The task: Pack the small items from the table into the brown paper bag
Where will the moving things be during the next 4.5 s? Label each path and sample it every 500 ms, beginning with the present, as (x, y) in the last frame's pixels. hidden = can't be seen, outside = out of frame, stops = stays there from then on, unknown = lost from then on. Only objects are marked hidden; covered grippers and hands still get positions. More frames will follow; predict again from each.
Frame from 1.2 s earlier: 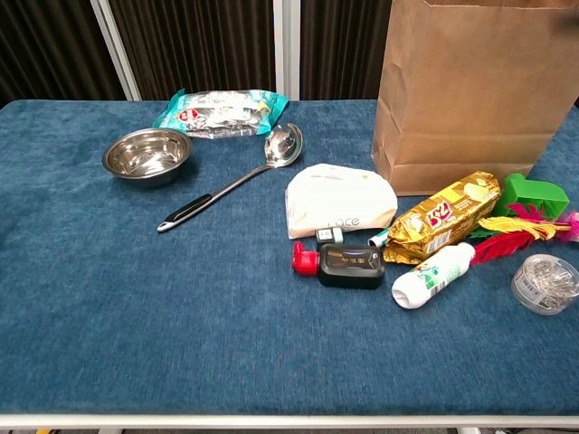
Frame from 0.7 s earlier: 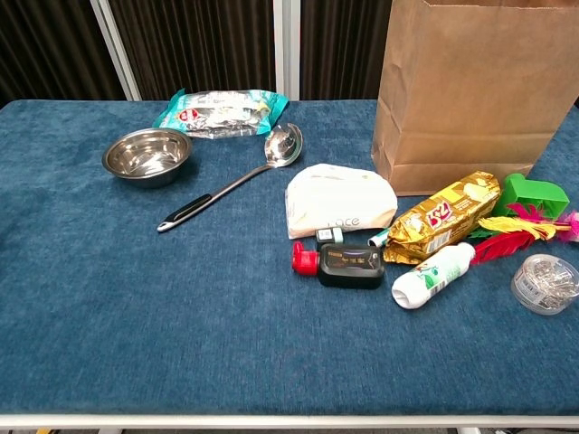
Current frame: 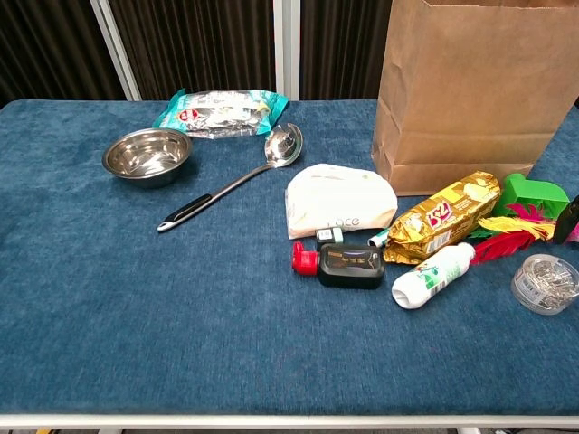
clear round tub of paper clips: (546, 284) (546, 284) (547, 285) (547, 282) (546, 209) (546, 107) hidden hidden hidden hidden
robot's right hand: (577, 262) (555, 268) (546, 279) (548, 279) (548, 243) outside outside outside outside outside

